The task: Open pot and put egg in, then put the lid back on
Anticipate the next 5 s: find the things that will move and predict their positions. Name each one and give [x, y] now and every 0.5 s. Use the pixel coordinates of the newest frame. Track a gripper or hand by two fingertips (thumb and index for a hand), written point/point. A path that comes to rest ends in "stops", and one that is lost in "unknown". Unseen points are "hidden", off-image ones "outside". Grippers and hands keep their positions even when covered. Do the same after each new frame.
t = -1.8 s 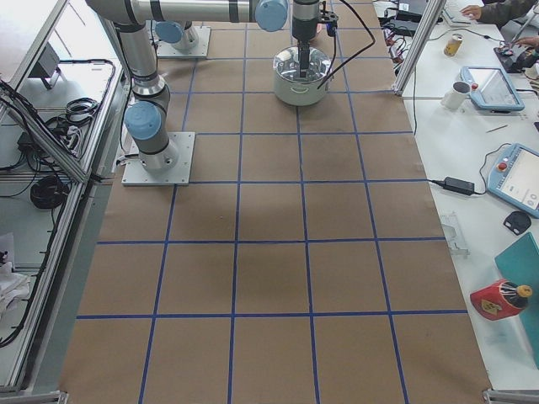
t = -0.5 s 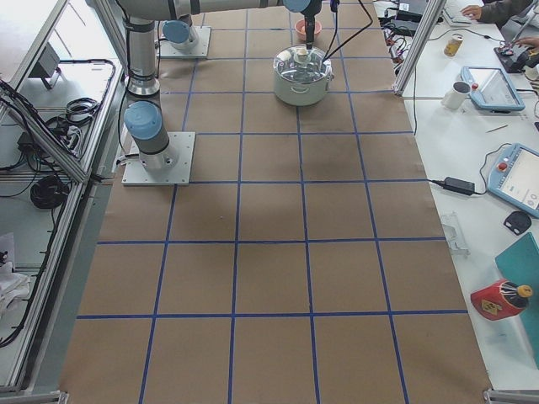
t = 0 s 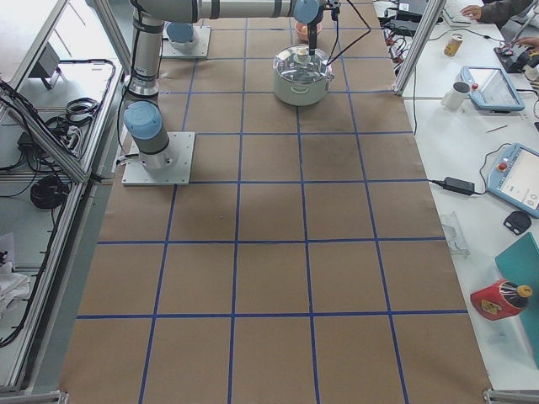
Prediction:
robot's left gripper: [314, 9]/[314, 19] [314, 17]/[314, 27] [307, 22]/[307, 32] [305, 27]/[306, 36] [306, 29]/[306, 38] [306, 31]/[306, 39] [305, 32]/[305, 40] [305, 32]/[306, 38] [308, 18]/[308, 25] [311, 15]/[312, 22] [304, 38]/[307, 45]
robot's right gripper: [312, 42]/[313, 56] [305, 50]/[306, 63] [303, 52]/[304, 65] [303, 54]/[304, 65] [303, 55]/[303, 63] [303, 53]/[304, 60] [304, 44]/[305, 51] [304, 43]/[306, 51] [299, 50]/[301, 58] [297, 53]/[300, 61] [296, 54]/[299, 61]

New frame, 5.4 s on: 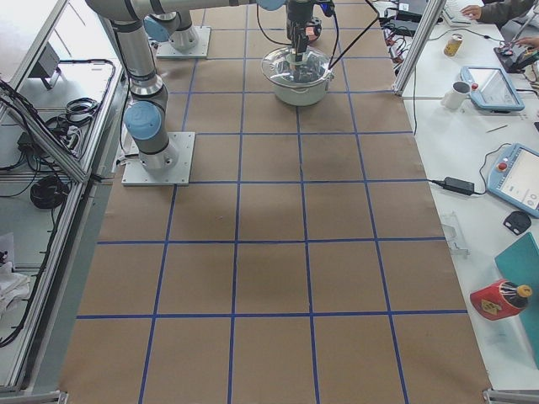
glass pot lid: [296, 66] [297, 68] [298, 69] [298, 70] [299, 65] [301, 60] [302, 56] [302, 56] [303, 56] [302, 57] [301, 60]
hand on the left: [467, 17]/[461, 13] [467, 17]/[461, 13] [467, 17]/[461, 13] [467, 17]/[461, 13] [467, 17]/[461, 13] [467, 17]/[461, 13] [467, 17]/[461, 13] [467, 17]/[461, 13] [467, 17]/[461, 13] [472, 15]/[466, 10] [478, 13]/[472, 7]
robot's left gripper: [297, 60]/[299, 67] [298, 71]/[299, 79] [297, 70]/[300, 80] [297, 58]/[300, 70] [284, 26]/[287, 37] outside/[281, 1] outside stops
robot's right gripper: [296, 54]/[299, 61] [296, 54]/[299, 62] [296, 54]/[300, 62] [298, 57]/[301, 65] [297, 57]/[301, 65] [299, 49]/[301, 57] [302, 44]/[304, 51] [303, 41]/[304, 48] [303, 45]/[305, 52] [302, 49]/[304, 56] [301, 52]/[302, 59]

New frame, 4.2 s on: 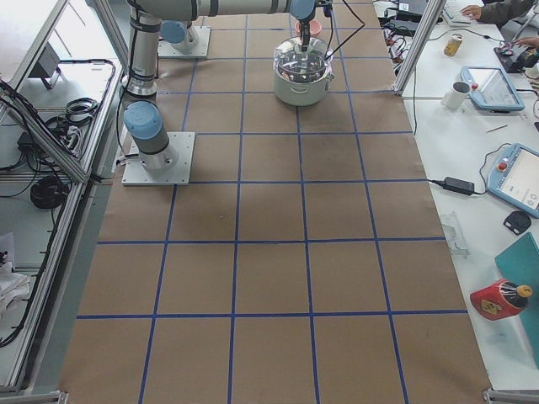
hand on the left: [467, 17]/[461, 13] [474, 14]/[468, 10] [480, 12]/[475, 6] [487, 9]/[482, 3] outside outside outside outside outside outside outside

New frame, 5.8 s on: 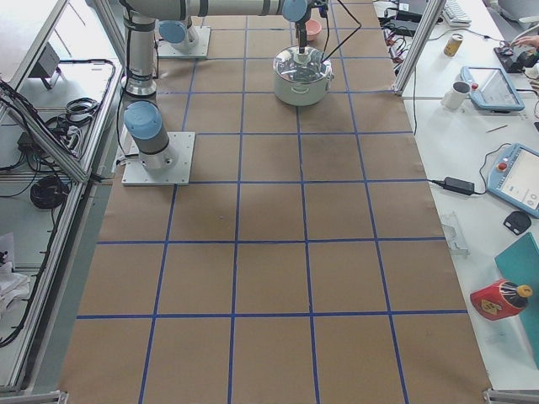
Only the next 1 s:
robot's right gripper: [299, 40]/[302, 54] [307, 45]/[306, 60] [311, 54]/[311, 70]

